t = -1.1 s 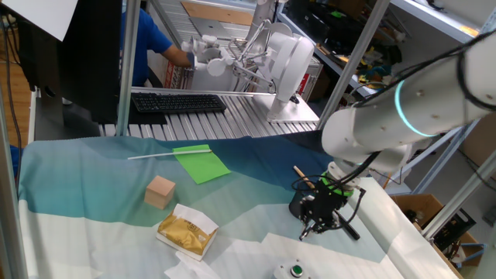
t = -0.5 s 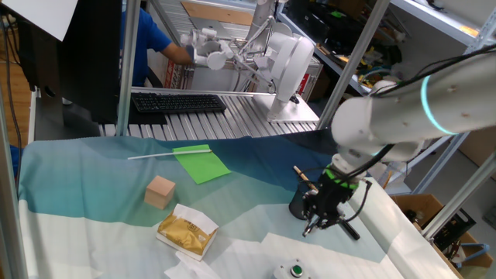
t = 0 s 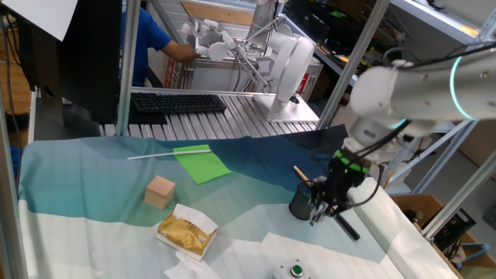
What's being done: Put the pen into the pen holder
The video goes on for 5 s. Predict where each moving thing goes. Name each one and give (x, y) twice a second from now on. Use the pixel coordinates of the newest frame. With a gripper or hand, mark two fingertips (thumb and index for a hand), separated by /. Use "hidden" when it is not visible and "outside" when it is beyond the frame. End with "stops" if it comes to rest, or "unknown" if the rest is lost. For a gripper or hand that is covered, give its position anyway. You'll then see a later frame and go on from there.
black and white pen: (317, 215) (312, 203) (308, 197) (306, 196) (307, 195) (307, 194) (306, 194) stops
gripper: (312, 216)/(315, 218) (306, 206)/(309, 208) (303, 197)/(306, 199) stops

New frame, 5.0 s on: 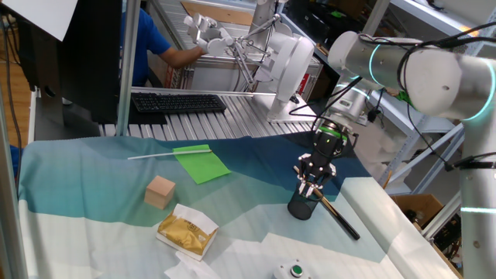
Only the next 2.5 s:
black and white pen: (303, 195) (302, 199) (302, 204) stops
human hand: (205, 41)/(212, 40) (206, 40)/(213, 38) (207, 39)/(214, 36) (206, 38)/(213, 34) (202, 36)/(209, 32) (199, 34)/(207, 30)
gripper: (302, 196)/(305, 198) (301, 198)/(306, 201) (298, 193)/(310, 199) (303, 191)/(315, 197) (310, 193)/(316, 196) (313, 193)/(313, 193)

